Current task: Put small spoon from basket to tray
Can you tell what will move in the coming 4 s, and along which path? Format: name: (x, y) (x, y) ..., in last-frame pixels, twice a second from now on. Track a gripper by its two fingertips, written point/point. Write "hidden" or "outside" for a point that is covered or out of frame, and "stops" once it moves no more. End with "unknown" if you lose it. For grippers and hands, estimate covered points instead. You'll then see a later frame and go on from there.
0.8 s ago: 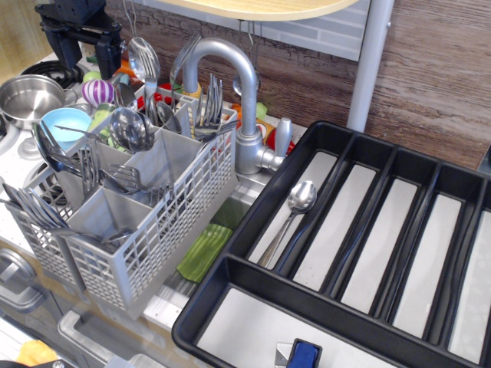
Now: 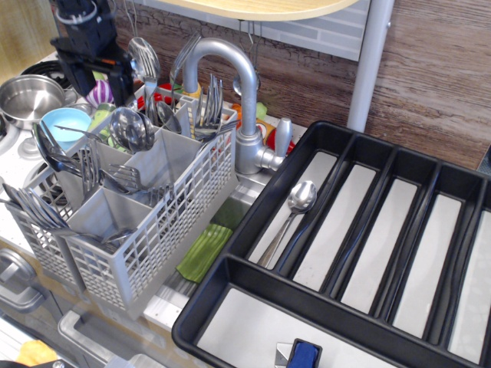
small silver spoon: (140, 120) (139, 117) (138, 104) (142, 52) (180, 60) (218, 69) (255, 78) (259, 142) (259, 183)
black robot gripper: (84, 96)/(123, 106) (101, 106)/(123, 107) (111, 94)/(119, 94) (115, 17)/(123, 17) (155, 31)/(163, 31) (194, 45)/(203, 45) (234, 58)/(242, 58) (243, 119)/(252, 120) (244, 160)/(253, 161)

